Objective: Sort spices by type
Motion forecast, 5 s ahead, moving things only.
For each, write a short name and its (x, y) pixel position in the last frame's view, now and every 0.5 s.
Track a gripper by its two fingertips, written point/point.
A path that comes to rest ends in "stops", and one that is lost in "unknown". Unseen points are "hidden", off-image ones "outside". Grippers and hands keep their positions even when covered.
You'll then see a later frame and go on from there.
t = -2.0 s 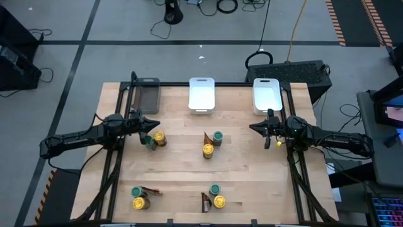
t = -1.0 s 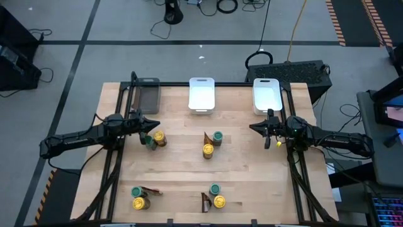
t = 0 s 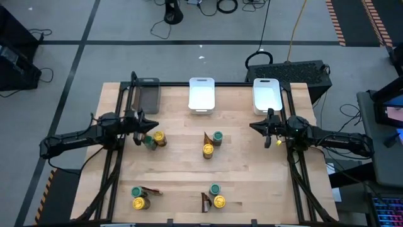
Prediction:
robot's left gripper: (159, 123)/(159, 124) (157, 121)/(157, 121) (161, 119)/(161, 120) (164, 116)/(164, 123) (163, 118)/(164, 125) (165, 120)/(166, 127) (164, 115)/(163, 123) (161, 111)/(161, 124) (161, 121)/(159, 135) (163, 128)/(164, 141) (163, 128)/(165, 140)
robot's right gripper: (249, 125)/(249, 125) (252, 121)/(252, 121) (254, 117)/(254, 116) (242, 117)/(242, 113) (230, 124)/(230, 119) (230, 124)/(230, 118) (227, 123)/(228, 117) (226, 116)/(228, 109) (221, 112)/(224, 102) (223, 114)/(225, 104) (223, 117)/(225, 107)

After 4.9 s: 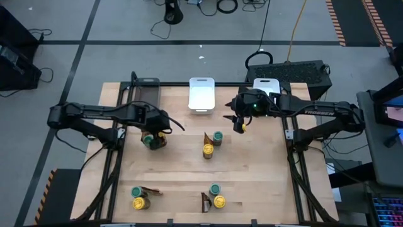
yellow-lidded spice jar: (161, 139) (161, 139) (161, 139) (161, 139) (161, 139) (161, 139) (163, 134) (165, 128) (167, 122) (156, 102) (145, 83)
robot's left gripper: (163, 127)/(165, 140) (159, 128)/(161, 141) (159, 128)/(161, 140) (159, 128)/(161, 140) (159, 129)/(160, 142) (160, 131)/(161, 144) (159, 132)/(160, 143) (159, 133)/(160, 142) (163, 119)/(165, 129) (152, 90)/(157, 98) (138, 77)/(146, 83)

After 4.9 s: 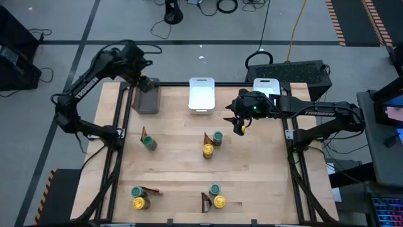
yellow-lidded spice jar: (144, 84) (149, 82) (152, 83) (151, 83) (154, 86) stops
robot's left gripper: (139, 78)/(147, 84) (144, 78)/(151, 83) (148, 78)/(155, 83) (147, 77)/(154, 82) (151, 81)/(157, 85) (150, 81)/(158, 86) (148, 76)/(156, 82) (150, 71)/(156, 77) (165, 89)/(164, 99) (176, 112)/(170, 124) (193, 117)/(189, 130)
robot's right gripper: (224, 118)/(226, 109) (223, 118)/(226, 109) (223, 118)/(226, 109) (223, 118)/(226, 109) (223, 118)/(226, 109) (223, 118)/(226, 109) (223, 118)/(226, 109) (220, 116)/(223, 107) (217, 114)/(220, 105) (215, 121)/(218, 112) (222, 131)/(223, 121)

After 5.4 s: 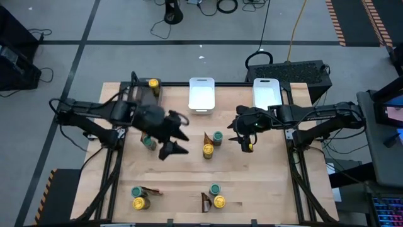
robot's left gripper: (189, 140)/(189, 152) (151, 173)/(154, 185) (135, 188)/(138, 201) (132, 200)/(139, 212) (131, 209)/(145, 213) (129, 202)/(143, 206) (132, 202)/(145, 206) (134, 202)/(147, 206) (136, 203)/(149, 208) stops
robot's right gripper: (229, 139)/(228, 129) (225, 138)/(224, 128) (218, 135)/(218, 124) (218, 133)/(218, 122) (221, 133)/(220, 123) (221, 131)/(220, 120) (221, 128)/(220, 117) stops

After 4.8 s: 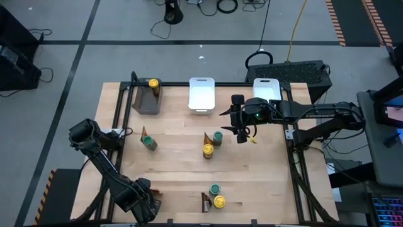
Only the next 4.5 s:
yellow-lidded spice jar: hidden hidden (162, 182) (168, 130) (159, 98) (149, 88) (148, 89) (147, 90) stops
robot's left gripper: (136, 204)/(147, 208) (142, 205)/(151, 211) (157, 180)/(163, 186) (162, 128)/(168, 134) (152, 91)/(158, 99) (140, 84)/(145, 92) (141, 85)/(146, 94) (138, 83)/(143, 92) (138, 82)/(144, 90) (140, 85)/(145, 92)

